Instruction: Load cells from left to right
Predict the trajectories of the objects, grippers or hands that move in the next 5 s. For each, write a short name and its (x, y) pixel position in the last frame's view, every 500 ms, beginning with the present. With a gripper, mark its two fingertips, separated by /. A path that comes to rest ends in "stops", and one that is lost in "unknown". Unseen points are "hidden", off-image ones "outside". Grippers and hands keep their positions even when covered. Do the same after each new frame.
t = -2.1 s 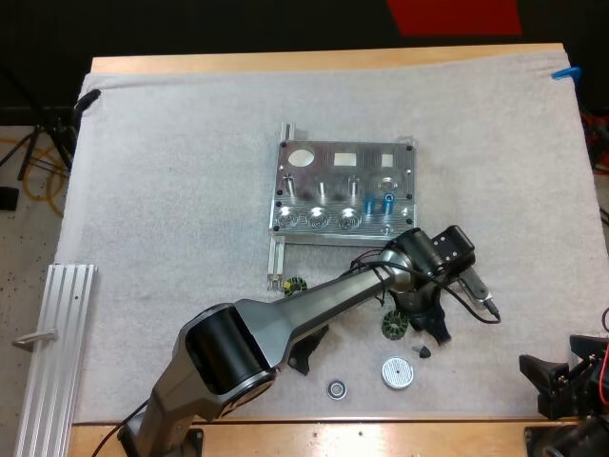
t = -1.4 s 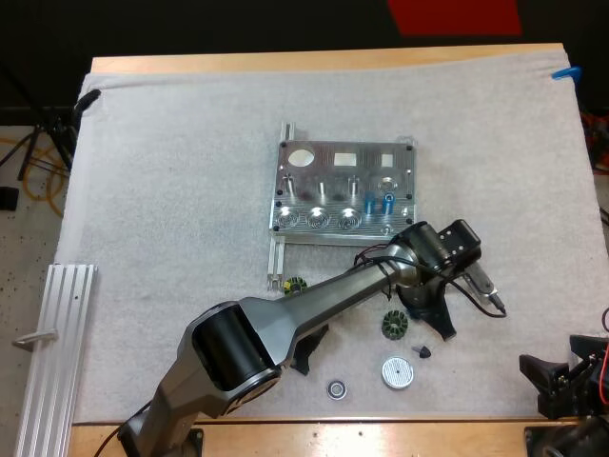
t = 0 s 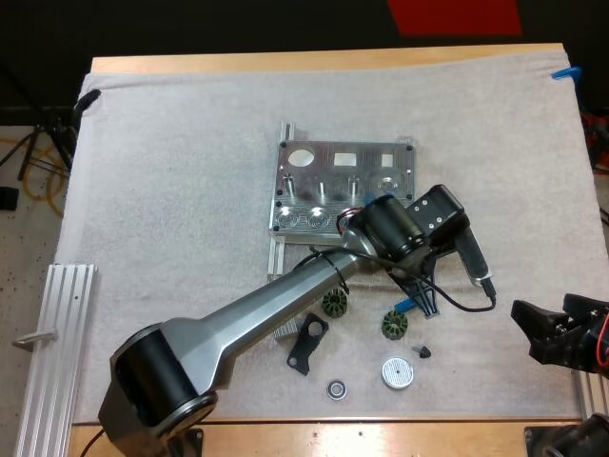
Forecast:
blue cylindrical battery cell: (407, 305) (407, 305) hidden hidden hidden (378, 235) hidden (309, 292) (315, 285) hidden hidden
robot's left gripper: (435, 271)/(435, 271) (424, 278)/(443, 306) (416, 291)/(434, 317) (421, 298)/(429, 309) (403, 267)/(411, 278) (347, 250)/(355, 263) (296, 289)/(303, 304) (297, 288)/(304, 304) (309, 284)/(316, 300) (322, 285)/(329, 300) (324, 283)/(330, 299)
robot's right gripper: (514, 310)/(565, 289) (516, 311)/(568, 291) (516, 312)/(568, 291) (516, 312)/(568, 291) (526, 297)/(583, 280) (476, 265)/(526, 243) (402, 258)/(435, 231) (361, 277)/(374, 251) (335, 304)/(344, 273) (325, 293)/(333, 268) (329, 285)/(332, 277)

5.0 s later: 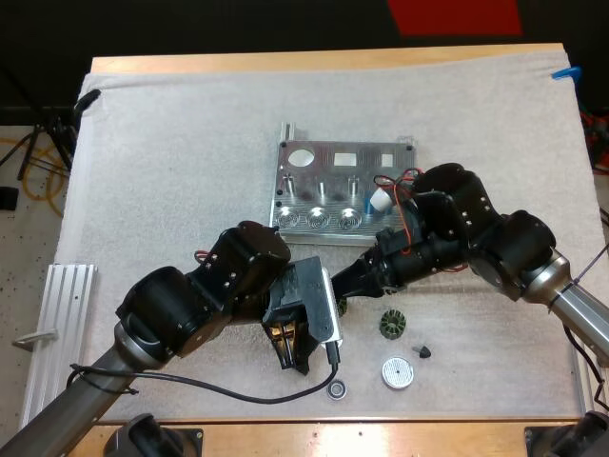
blue cylindrical battery cell: hidden hidden (332, 256) (389, 204) (406, 197) (408, 203) stops
robot's left gripper: (324, 283)/(330, 299) (323, 281)/(331, 301) (312, 270)/(332, 315) (304, 262)/(330, 308) (311, 246)/(340, 289) stops
robot's right gripper: (329, 285)/(332, 277) (329, 285)/(332, 276) (335, 260)/(342, 252) (410, 187)/(421, 180) (412, 184)/(422, 177) (411, 197)/(421, 190) (410, 197)/(420, 190) (410, 199)/(420, 191) (409, 204)/(419, 197) (411, 203)/(421, 196) (407, 196)/(417, 189)

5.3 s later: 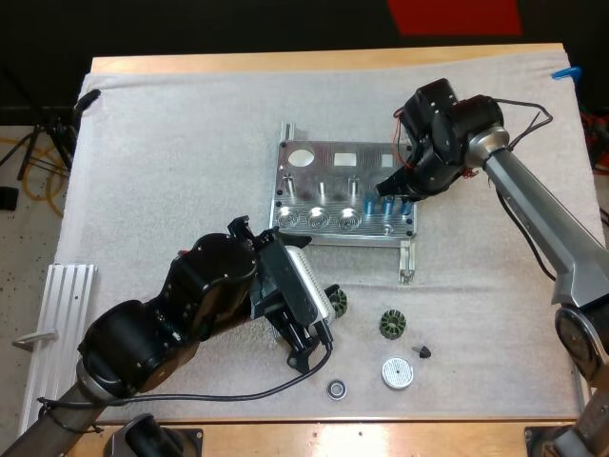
robot's left gripper: (313, 242)/(343, 285) (313, 242)/(343, 285) (313, 242)/(343, 285) (313, 242)/(343, 285) (313, 242)/(343, 285) (313, 242)/(343, 285) (316, 242)/(346, 284) (316, 242)/(346, 284) (316, 242)/(346, 283) (238, 166)/(281, 193) (177, 151)/(224, 167)
robot's right gripper: (407, 194)/(417, 187) (410, 198)/(420, 191) (412, 199)/(422, 192) (409, 194)/(419, 186) (408, 196)/(418, 189) (404, 198)/(414, 190) (401, 198)/(410, 190) (397, 207)/(415, 193) (395, 193)/(422, 169) (401, 150)/(433, 123) (498, 101)/(542, 81)

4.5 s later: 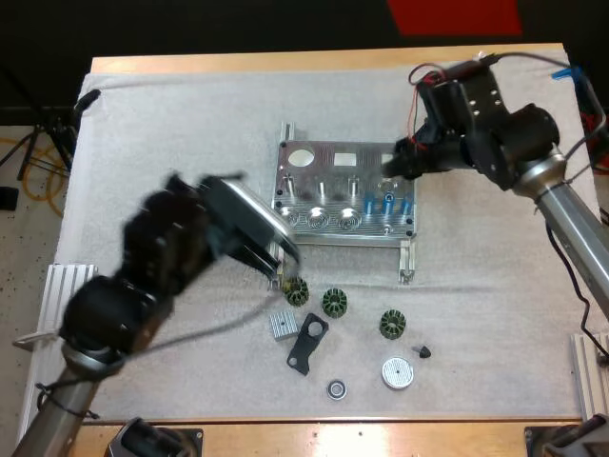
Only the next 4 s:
robot's left gripper: (246, 171)/(288, 199) (176, 150)/(223, 166) (173, 186)/(219, 202) (104, 283)/(161, 301) (104, 381)/(157, 398) (122, 357)/(171, 369) (144, 325)/(190, 336) stops
robot's right gripper: (400, 154)/(431, 127) (491, 101)/(534, 81) (574, 170)/outside (594, 264)/outside (605, 317)/outside (592, 312)/outside (569, 315)/outside stops

